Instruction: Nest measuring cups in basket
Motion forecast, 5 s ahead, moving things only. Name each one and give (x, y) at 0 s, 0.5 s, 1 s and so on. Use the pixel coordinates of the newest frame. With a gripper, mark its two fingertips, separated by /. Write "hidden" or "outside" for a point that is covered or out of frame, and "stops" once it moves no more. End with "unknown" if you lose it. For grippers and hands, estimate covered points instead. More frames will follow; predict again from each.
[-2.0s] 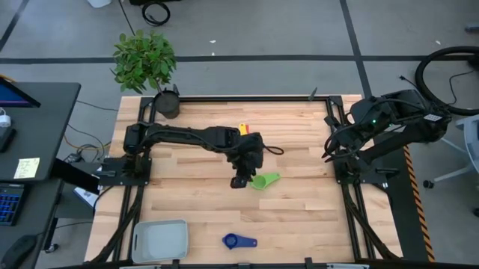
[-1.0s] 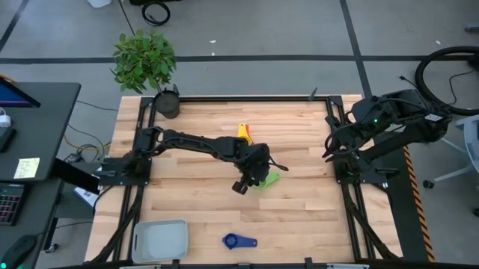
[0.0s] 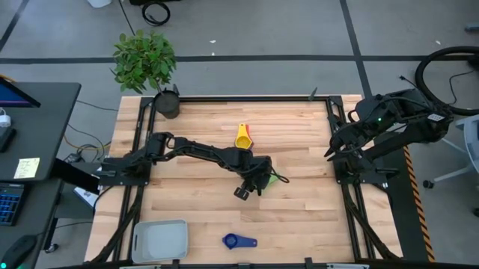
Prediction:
green measuring cup: (264, 181) (263, 181) hidden hidden hidden hidden hidden hidden hidden hidden (251, 138)
robot's left gripper: (260, 183)/(257, 189) (259, 184)/(256, 190) (263, 184)/(262, 185) (269, 144)/(269, 145) (252, 135)/(252, 135) (249, 140)/(250, 141) (251, 145)/(251, 146) (250, 146)/(253, 149) (251, 141)/(254, 145) (240, 155)/(243, 158) (235, 178)/(236, 182)
robot's right gripper: (328, 162)/(325, 159) (328, 162)/(325, 159) (328, 162)/(325, 159) (328, 162)/(325, 158) (326, 160)/(324, 156) (326, 160)/(324, 156) (326, 160)/(324, 156) (326, 160)/(324, 156) (326, 160)/(323, 156) (326, 160)/(323, 156) (313, 164)/(310, 161)

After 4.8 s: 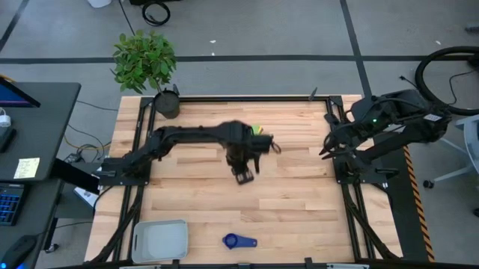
robot's left gripper: (236, 170)/(238, 174) (232, 191)/(233, 196) (231, 208)/(231, 209) (233, 214)/(234, 221) (229, 226)/(229, 234) (230, 231)/(230, 238) (234, 233)/(234, 240) (235, 229)/(234, 237) (236, 228)/(235, 236) (233, 232)/(233, 239) (232, 235)/(231, 242)
robot's right gripper: (322, 161)/(320, 157) (303, 174)/(300, 171) (300, 184)/(299, 183) (301, 188)/(300, 188) stops

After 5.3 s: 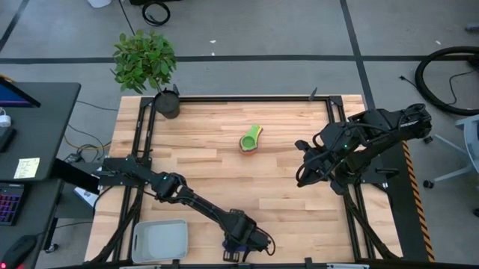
blue measuring cup: (238, 243) (242, 224) (252, 179) (251, 132) (254, 133) (254, 134) (254, 134) (253, 137) (253, 137) (251, 138) (249, 140)
robot's left gripper: (231, 238)/(231, 239) (235, 218)/(235, 219) (245, 176)/(245, 177) (243, 136)/(243, 136) (247, 135)/(248, 135) (246, 138)/(246, 138) (246, 137)/(246, 137) (245, 140)/(246, 140) (244, 140)/(246, 141) (244, 142)/(249, 146) (241, 138)/(246, 141)
robot's right gripper: (299, 188)/(299, 188) (301, 184)/(300, 183) (309, 160)/(308, 159) (308, 140)/(307, 139) (307, 125)/(307, 124) stops

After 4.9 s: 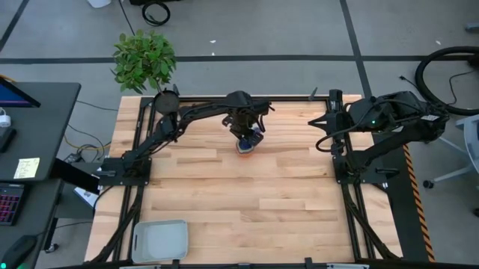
robot's left gripper: (241, 140)/(246, 143) (239, 132)/(244, 136) (230, 129)/(234, 134) (223, 115)/(227, 120) (223, 119)/(227, 125) (223, 119)/(226, 125) (227, 129)/(229, 133) (226, 126)/(229, 131) (216, 107)/(219, 112) (215, 121)/(217, 125) (233, 115)/(236, 117)
robot's right gripper: (308, 124)/(308, 124) (308, 125)/(308, 124) (302, 127)/(302, 125) (287, 122)/(288, 118) (278, 126)/(279, 122) (276, 137)/(276, 131) (269, 140)/(267, 132) (265, 138)/(262, 131) (266, 128)/(264, 121) (269, 116)/(270, 107) (277, 116)/(279, 106)

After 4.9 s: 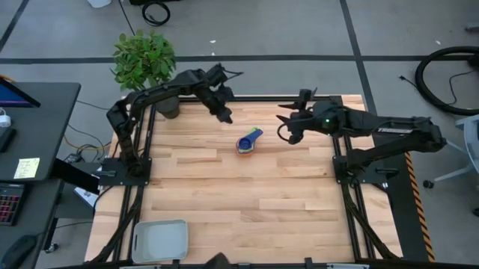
robot's left gripper: (230, 121)/(232, 123) (236, 113)/(240, 114) (242, 118)/(246, 122) (245, 126)/(249, 131) (235, 125)/(240, 130) (226, 121)/(231, 125) (219, 116)/(224, 121) stops
robot's right gripper: (276, 115)/(278, 106) (277, 117)/(280, 108) (278, 117)/(280, 107) (280, 121)/(282, 111) (273, 135)/(271, 123) (268, 142)/(264, 133) (264, 133)/(259, 125) (260, 137)/(256, 129) (259, 140)/(255, 130) (261, 150)/(256, 140) (262, 146)/(257, 136)

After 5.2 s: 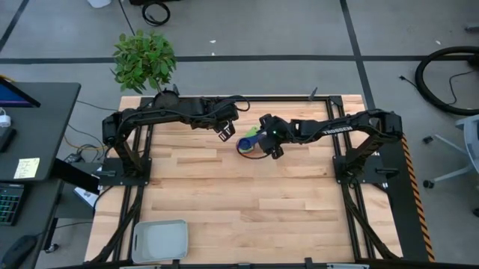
robot's right gripper: (260, 142)/(257, 132) (257, 136)/(254, 126) (257, 136)/(254, 127) (259, 145)/(255, 135) (260, 143)/(256, 134) (260, 141)/(257, 132) (258, 140)/(255, 131) (254, 136)/(252, 128) (253, 136)/(251, 128) (252, 138)/(250, 130) (249, 135)/(248, 127)

